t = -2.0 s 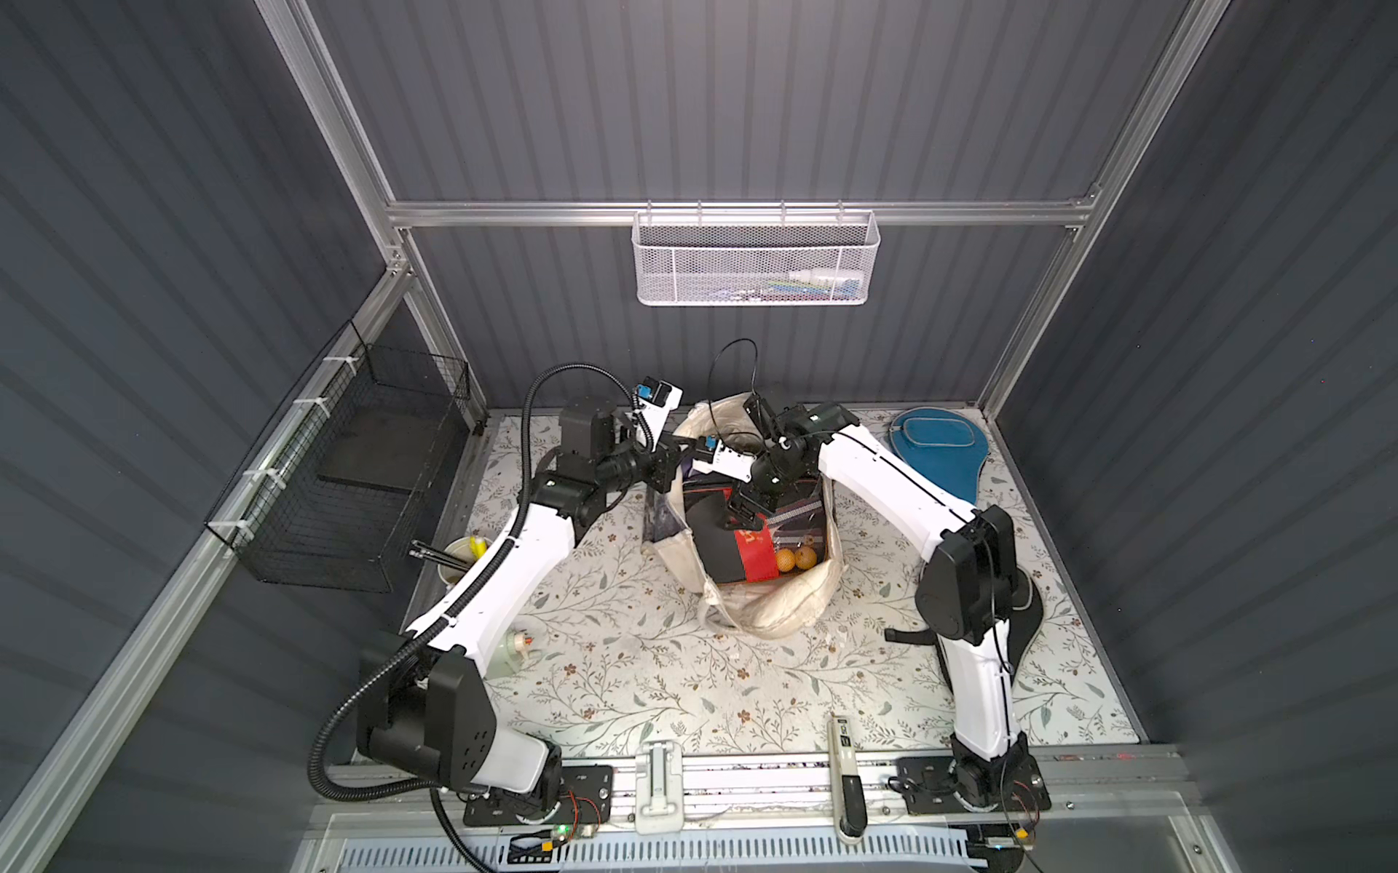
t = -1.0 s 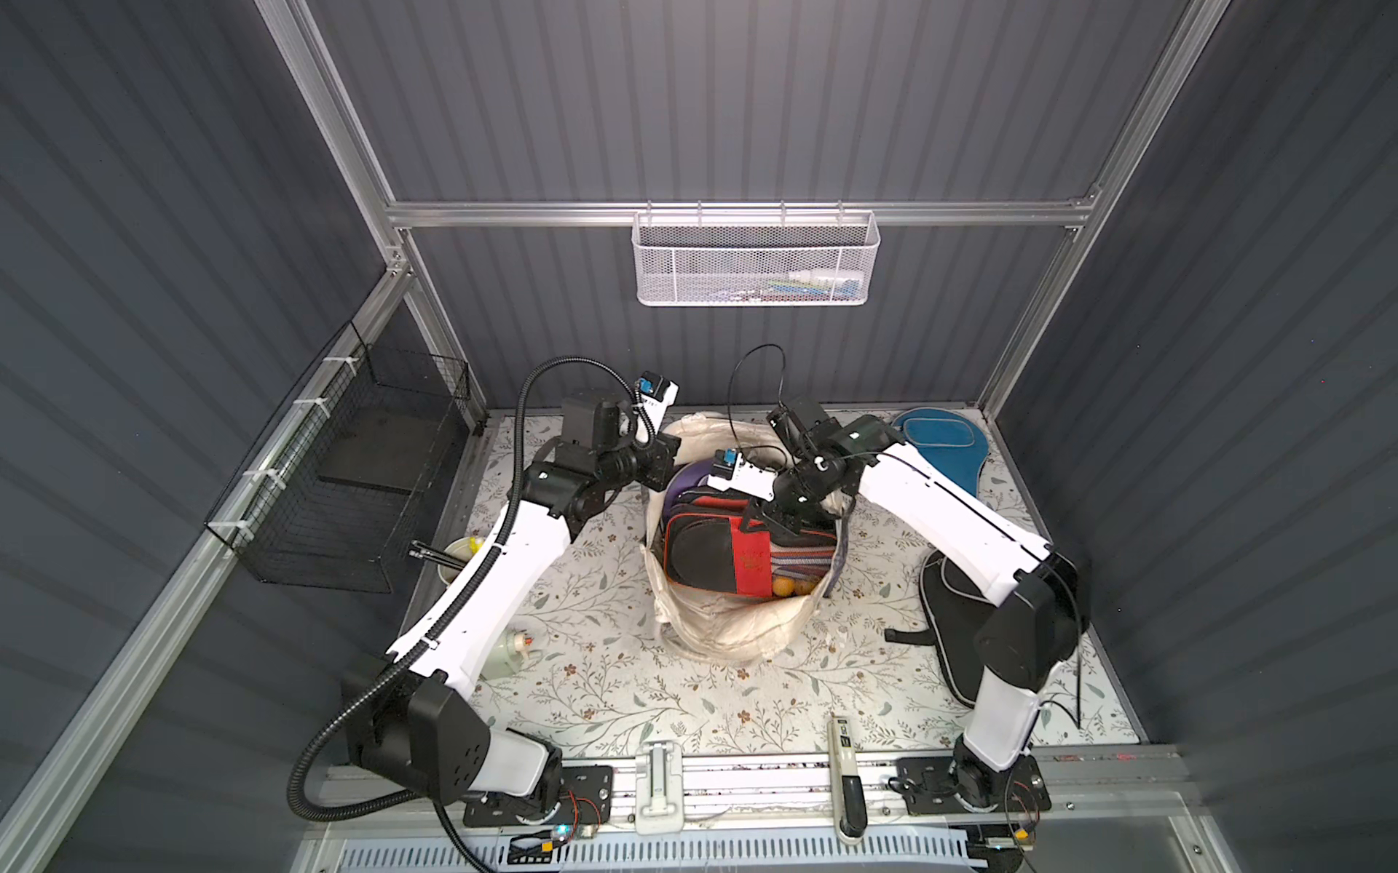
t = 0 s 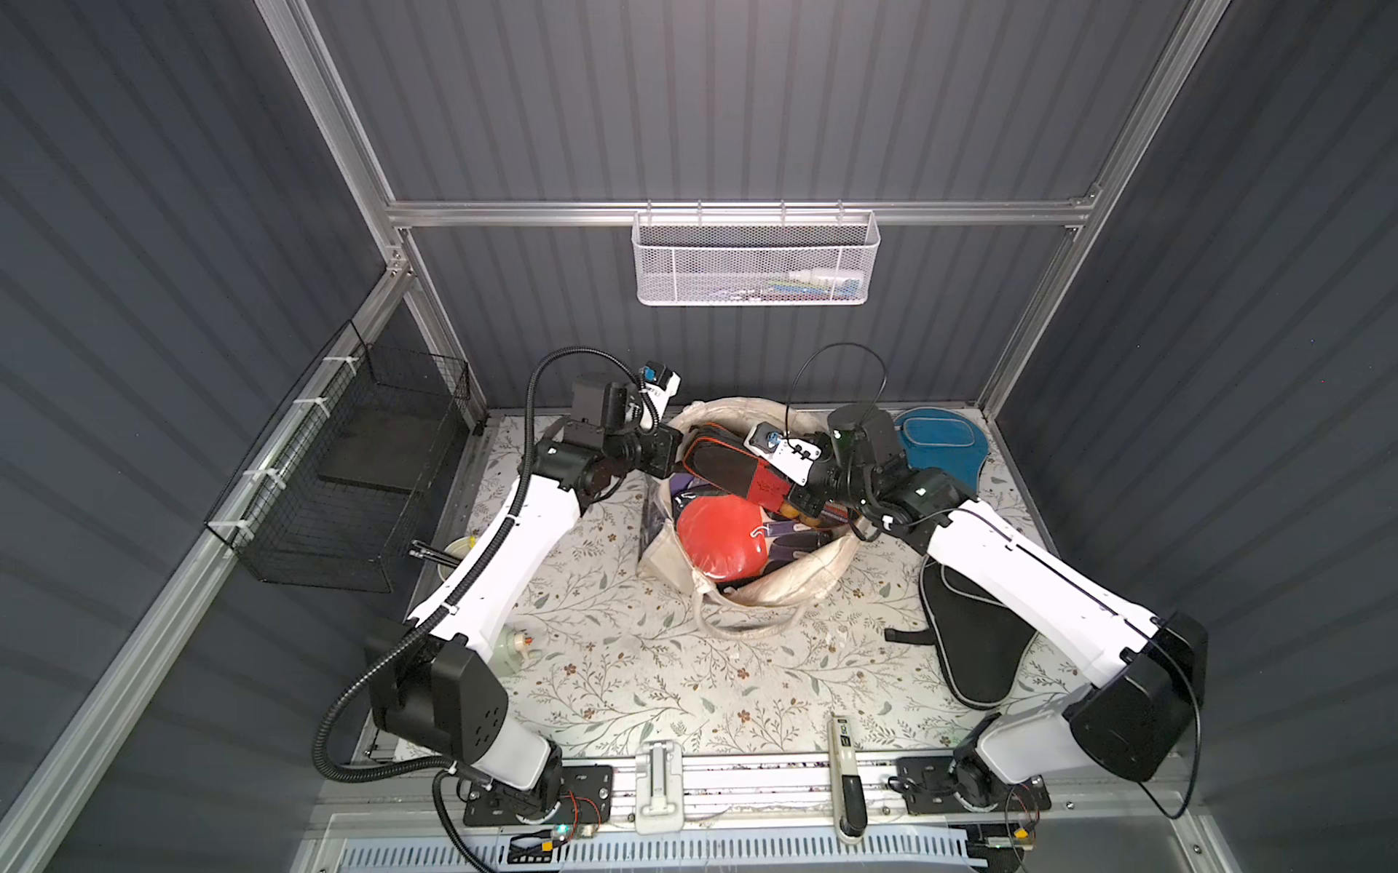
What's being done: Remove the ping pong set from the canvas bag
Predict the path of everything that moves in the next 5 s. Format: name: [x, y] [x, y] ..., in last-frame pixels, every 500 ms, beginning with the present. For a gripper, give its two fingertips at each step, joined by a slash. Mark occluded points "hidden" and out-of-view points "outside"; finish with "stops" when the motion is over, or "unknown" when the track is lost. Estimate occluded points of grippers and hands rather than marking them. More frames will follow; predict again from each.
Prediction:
red and black ping pong set with orange balls: [760, 485] [756, 497] [763, 486] [775, 468] [818, 428] [892, 381] [912, 423] [909, 467] [898, 436] [878, 434] [863, 447]
robot's right gripper: [769, 465]/[771, 461] [751, 502]/[767, 469] [751, 492]/[757, 481] [767, 474]/[773, 465] [823, 422]/[831, 415] [900, 376]/[910, 372] [949, 414]/[960, 413] [910, 459]/[918, 461] [896, 432]/[902, 435] [889, 423]/[893, 427] [867, 436]/[870, 440]

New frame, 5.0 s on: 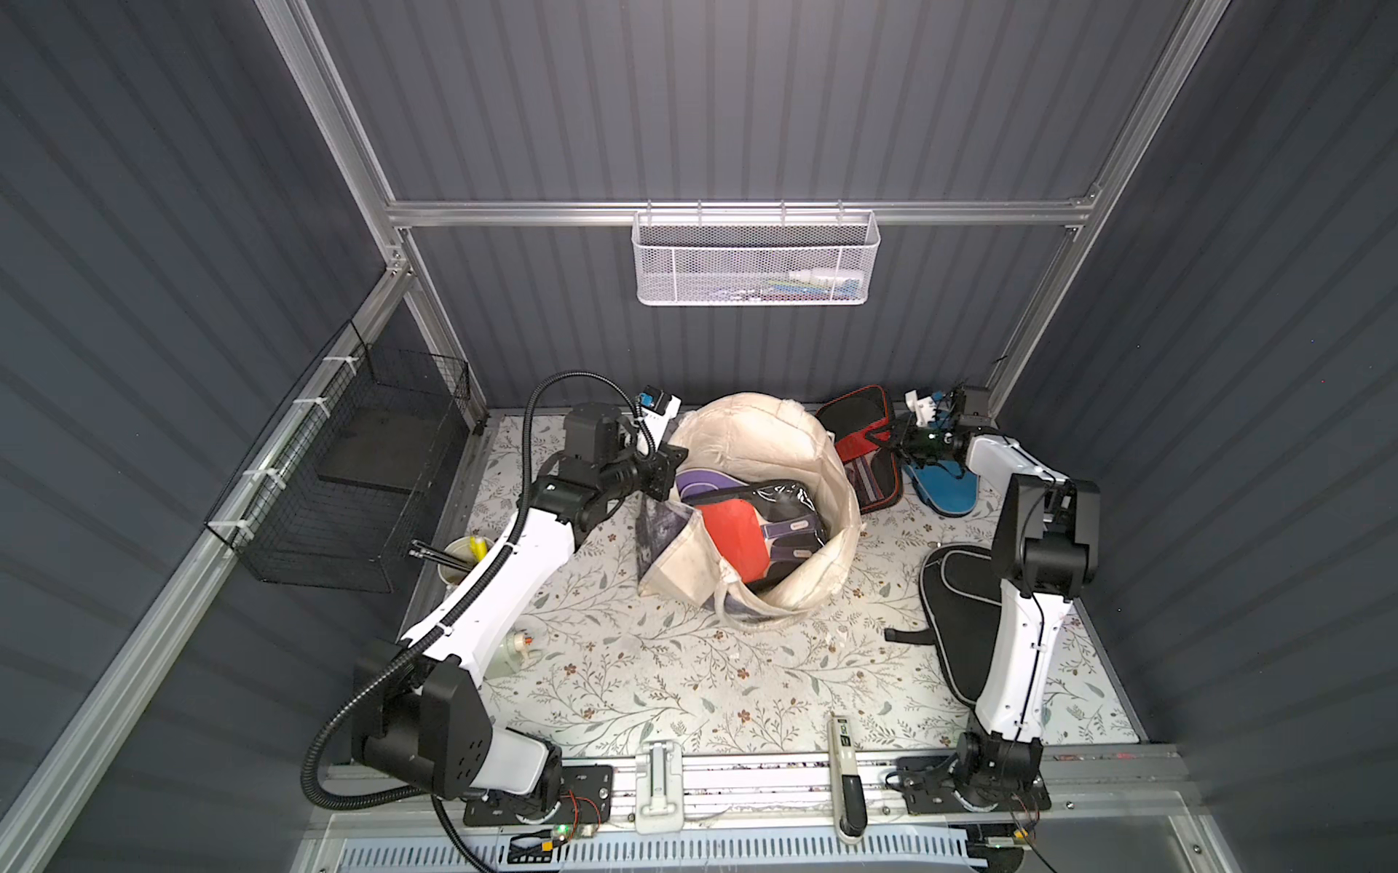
robot's right gripper: [867, 436]/[870, 440] [867, 438]/[873, 445] [862, 448]/[876, 461] [855, 440]/[879, 455] [849, 438]/[880, 451] [847, 450]/[884, 462] [844, 452]/[882, 463] [848, 453]/[887, 463] [865, 428]/[909, 436] [834, 493]/[879, 483] [828, 519]/[860, 509]

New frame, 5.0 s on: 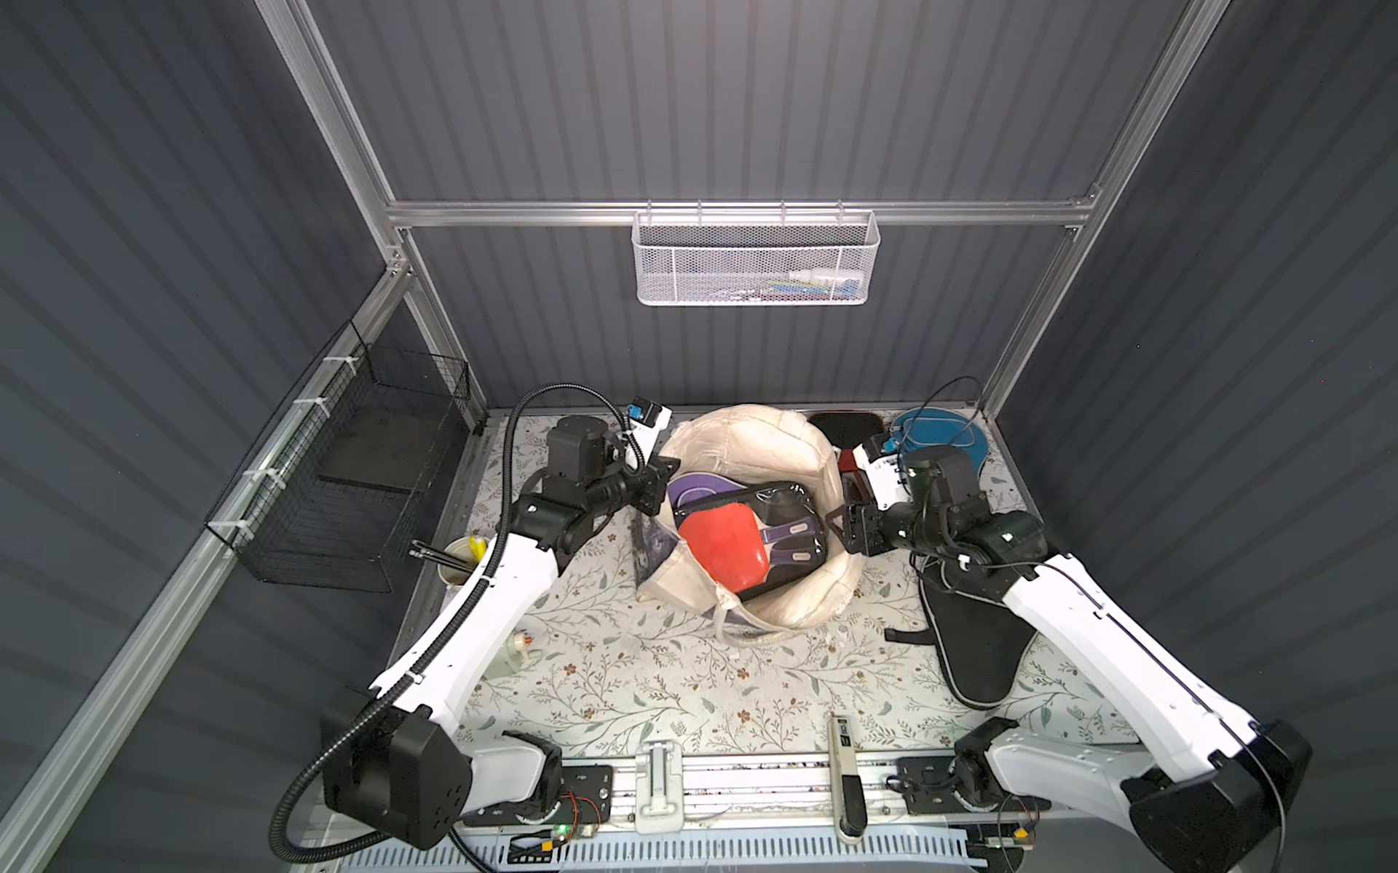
cream canvas tote bag: [749, 519] [753, 559] [751, 576] [751, 583] [751, 585] [747, 581] [743, 570] stops
clear case with red paddle: [749, 539] [753, 576] [753, 596] [755, 596] [756, 596] [756, 596] [756, 587] [749, 589] [756, 596] [761, 565] [758, 539]
purple paddle case: [732, 526] [735, 559] [735, 575] [737, 572] [738, 570] [738, 567] [738, 565] [738, 563] [743, 572] stops
robot's right gripper: [828, 519]/[860, 509] [840, 541]/[841, 541] [834, 586]/[851, 580] [781, 566]/[823, 515] [717, 625]/[733, 564] [713, 596]/[726, 543] [711, 576]/[724, 532] [712, 551]/[714, 547] [728, 548]/[729, 548] [739, 520]/[739, 520] [741, 485]/[742, 484]

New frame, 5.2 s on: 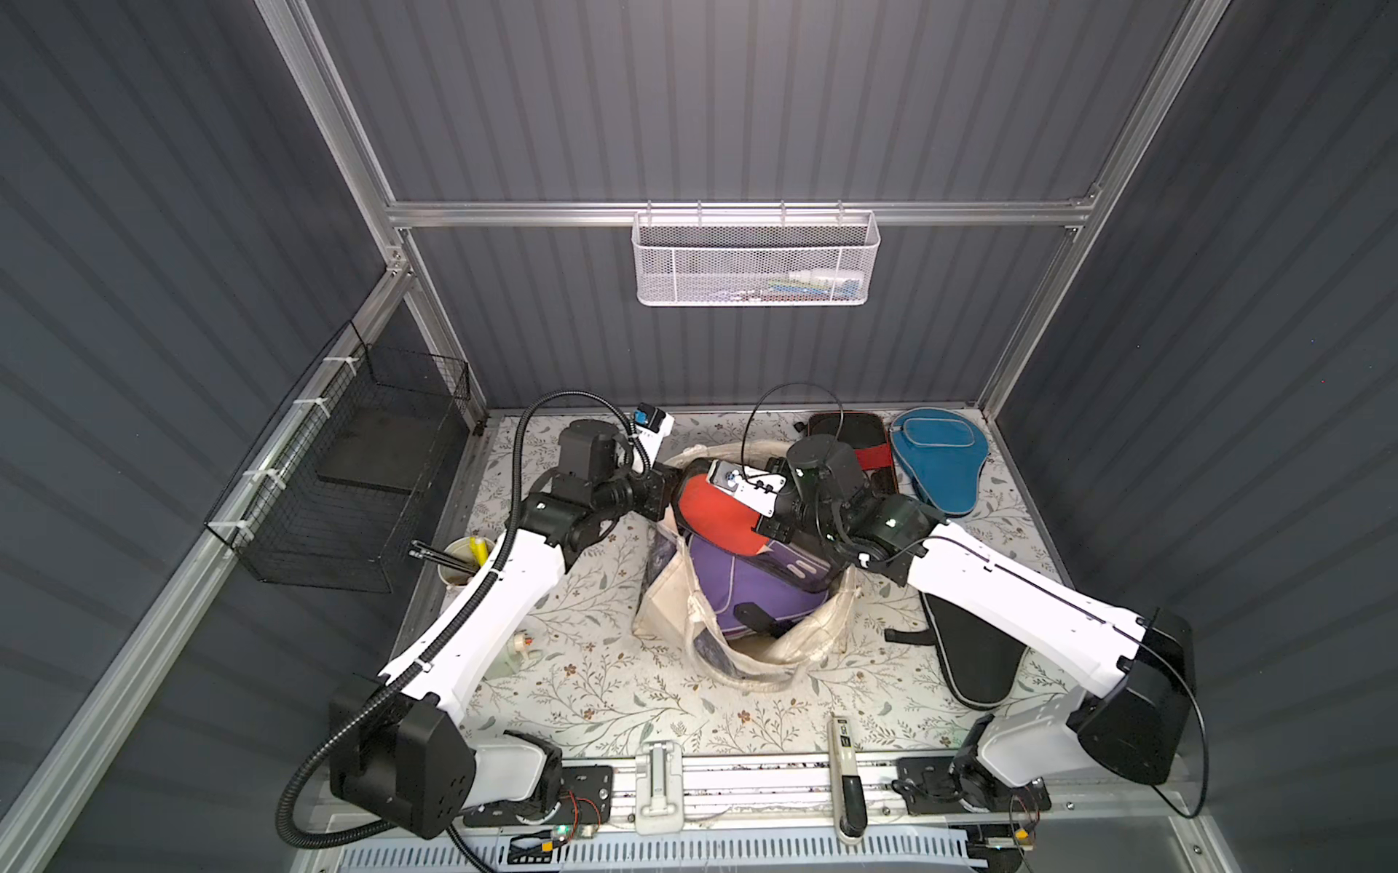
cream canvas tote bag: [745, 567] [743, 567] [743, 567] [745, 568] [747, 570] [751, 570] [747, 566] [744, 563] [724, 567] [688, 575] [688, 576]
clear case with red paddle: [756, 530] [756, 537] [756, 533] [759, 535] [762, 539] [779, 499] [840, 403] [879, 389] [833, 494] [817, 487] [820, 447]
purple paddle case: [743, 578] [743, 578] [743, 578] [743, 578] [743, 578] [745, 576] [745, 576] [743, 576] [722, 578] [686, 583] [686, 583]
robot's left gripper: [678, 472]/[679, 472] [682, 472]/[682, 472] [685, 474]/[686, 475] [686, 475]/[687, 475] [684, 476]/[685, 476] [681, 475]/[682, 475] [680, 480]/[680, 480] [679, 481]/[680, 481] [663, 481]/[664, 482] [639, 478]/[640, 479] [644, 481]/[645, 481]
robot's right gripper: [739, 485]/[740, 484] [729, 518]/[746, 481] [753, 519]/[780, 469] [740, 524]/[762, 483] [752, 523]/[755, 516] [774, 485]/[779, 477] [862, 342]/[872, 335] [889, 386]/[898, 382] [831, 477]/[838, 474] [812, 483]/[818, 481] [840, 409]/[845, 411]

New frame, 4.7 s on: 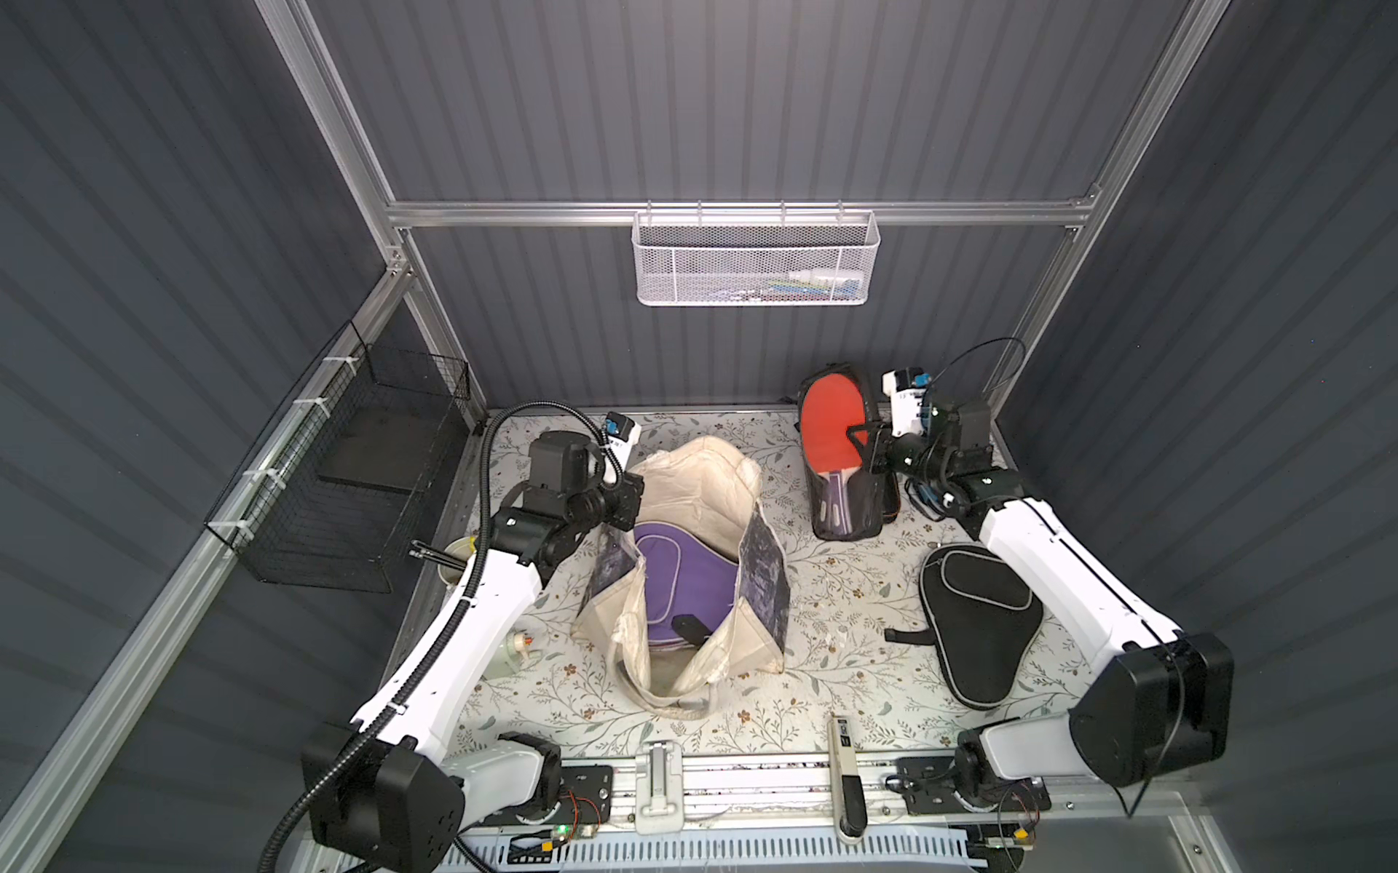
clear case with red paddle: [841, 452] [802, 443] [772, 445] [768, 447] [767, 453] [764, 457] stops
robot's right gripper: [847, 430]/[854, 430] [815, 423]/[819, 426] [777, 422]/[780, 425] [778, 431]/[782, 433] [778, 438]/[787, 444] [772, 435]/[786, 443] [774, 441]/[798, 450] [780, 412]/[818, 421] [796, 467]/[839, 466] [767, 513]/[812, 496] [742, 518]/[788, 502]

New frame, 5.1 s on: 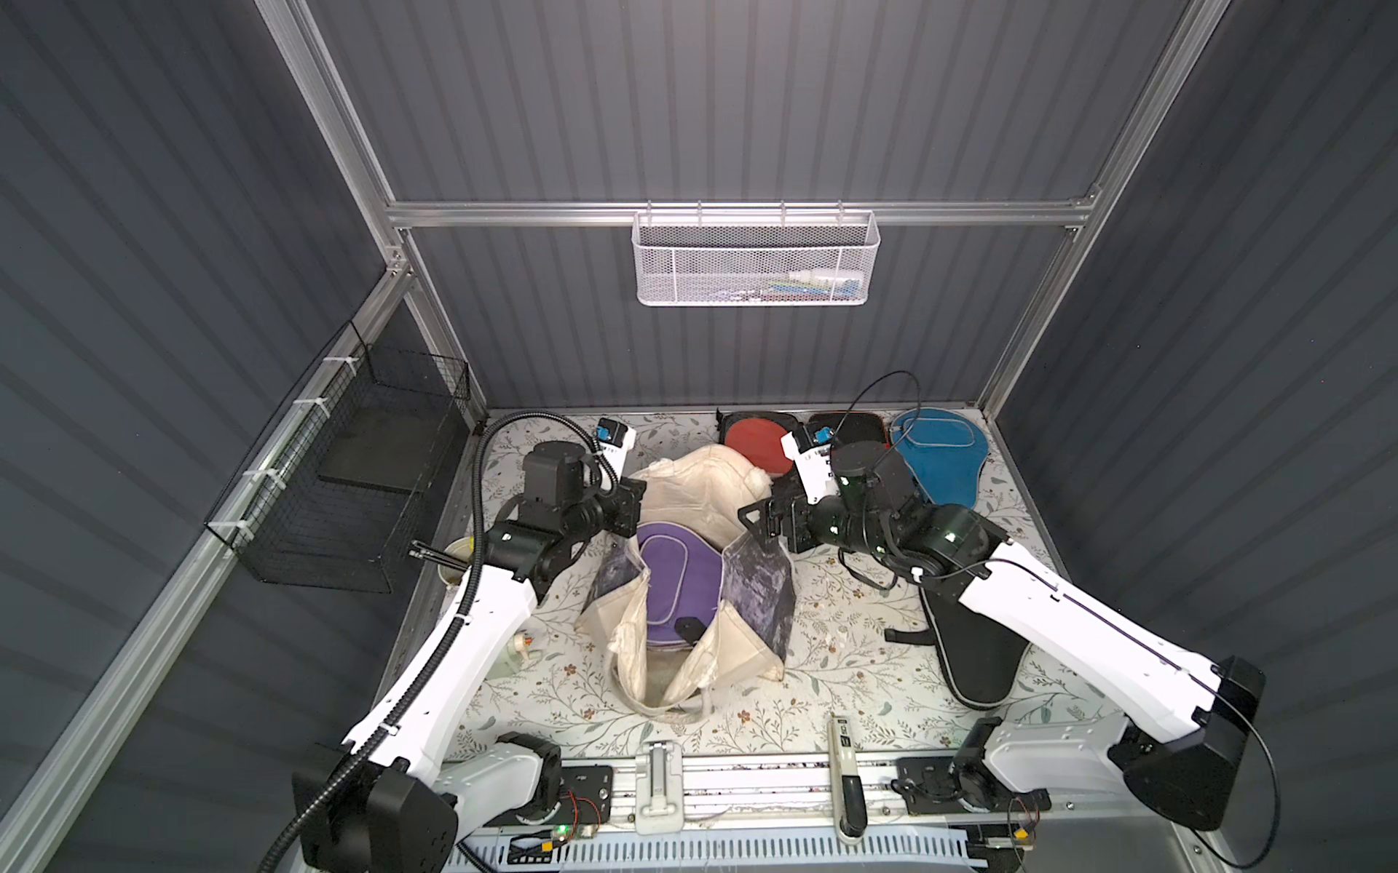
cream canvas tote bag: [690, 581] [708, 578] [728, 581] [743, 590] [744, 591] [746, 589] [747, 583] [748, 581] stops
purple paddle case: [682, 585] [695, 586] [716, 590] [739, 593] [746, 590] [749, 588] [748, 586] [750, 589] [755, 595] [760, 580] [764, 561]
robot's left gripper: [645, 485]/[646, 485] [645, 484]/[646, 485] [663, 492]/[664, 492] [686, 495]/[686, 496] [692, 485]/[693, 486] [695, 485]/[695, 485] [704, 486]/[704, 486] [715, 498]/[716, 498] [718, 501]/[718, 501] [702, 495]/[703, 496] [697, 491]/[698, 491]
robot's right gripper: [740, 515]/[787, 499] [750, 514]/[752, 513] [842, 495]/[843, 494] [831, 509]/[859, 486] [751, 581]/[765, 535] [721, 605]/[740, 560] [732, 576]/[758, 539] [723, 577]/[745, 549] [742, 567]/[743, 567] [758, 540]/[758, 540] [793, 503]/[794, 503]

